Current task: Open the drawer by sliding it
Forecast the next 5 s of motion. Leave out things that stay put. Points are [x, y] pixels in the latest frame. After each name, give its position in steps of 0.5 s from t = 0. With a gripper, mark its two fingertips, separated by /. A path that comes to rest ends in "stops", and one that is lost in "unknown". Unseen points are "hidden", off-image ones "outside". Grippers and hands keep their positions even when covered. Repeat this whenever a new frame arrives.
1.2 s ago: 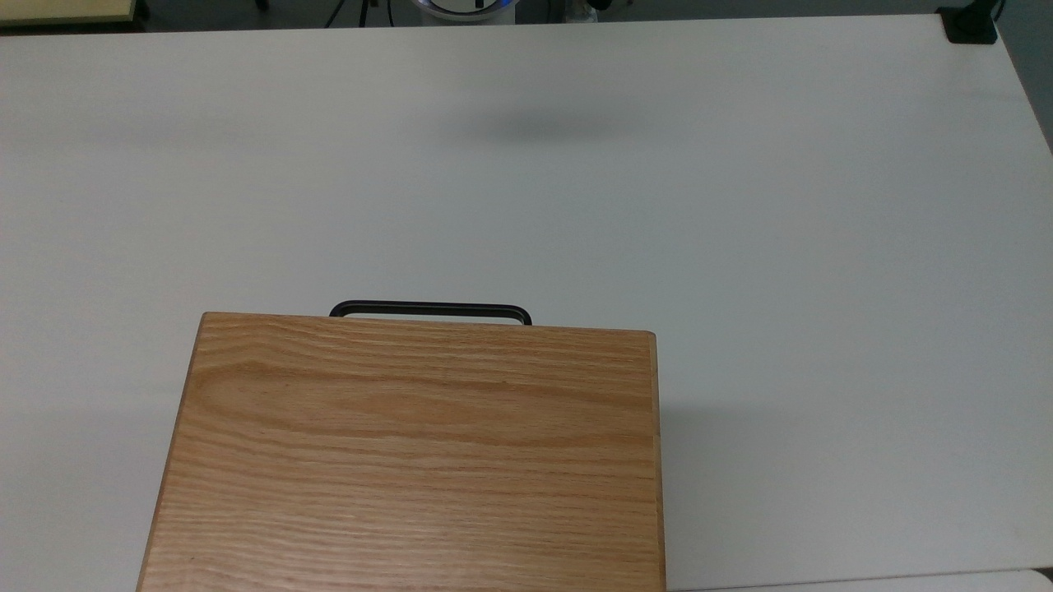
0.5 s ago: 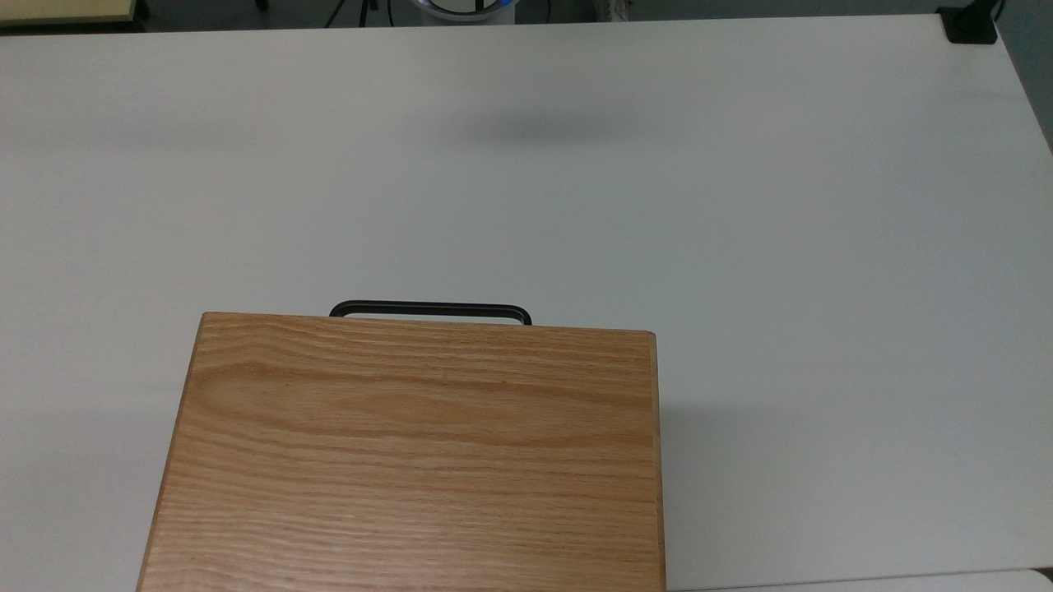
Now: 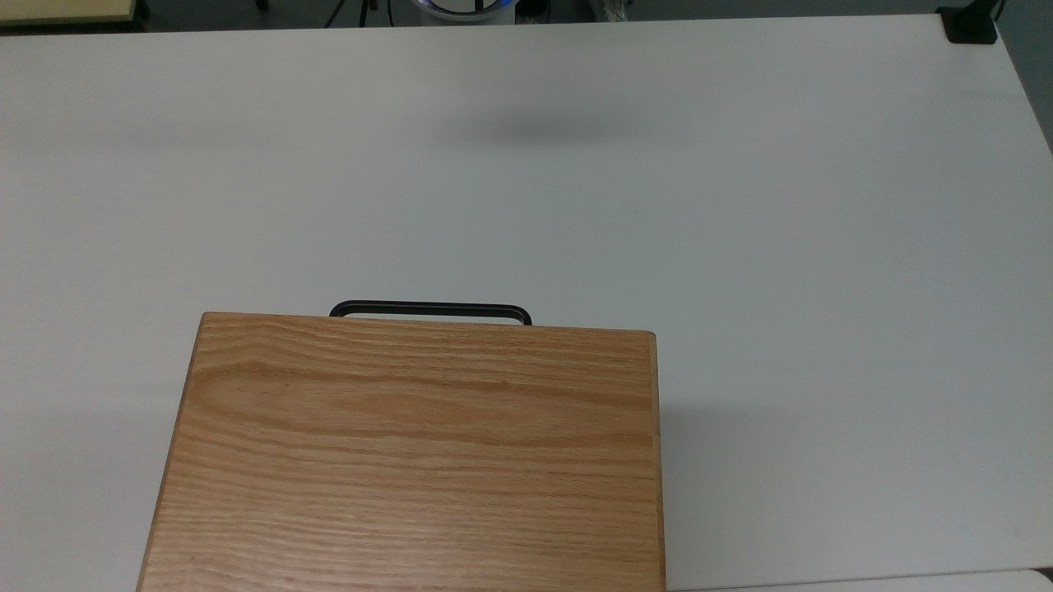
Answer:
wooden drawer with black handle: [416, 459] [416, 459] [416, 459] [415, 462] [415, 465] [415, 465] [417, 449] [429, 374] [441, 293] [448, 247] [447, 242]
gripper: [381, 7]/[476, 7] [385, 9]/[479, 10] [413, 125]/[478, 162] [424, 239]/[437, 259] [402, 308]/[405, 318] [401, 317]/[407, 338] [403, 324]/[406, 334] [415, 237]/[419, 248] [426, 172]/[432, 183] [437, 129]/[443, 140] [455, 90]/[489, 127]

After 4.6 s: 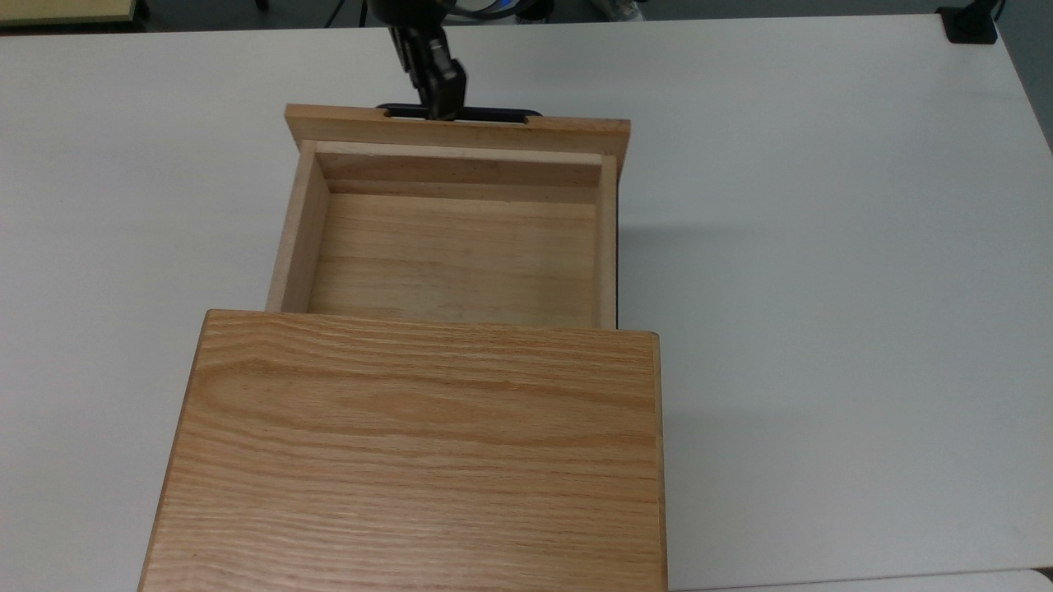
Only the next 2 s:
gripper: [441, 121]/[449, 133] [450, 76]/[491, 119] outside/[497, 31] outside outside

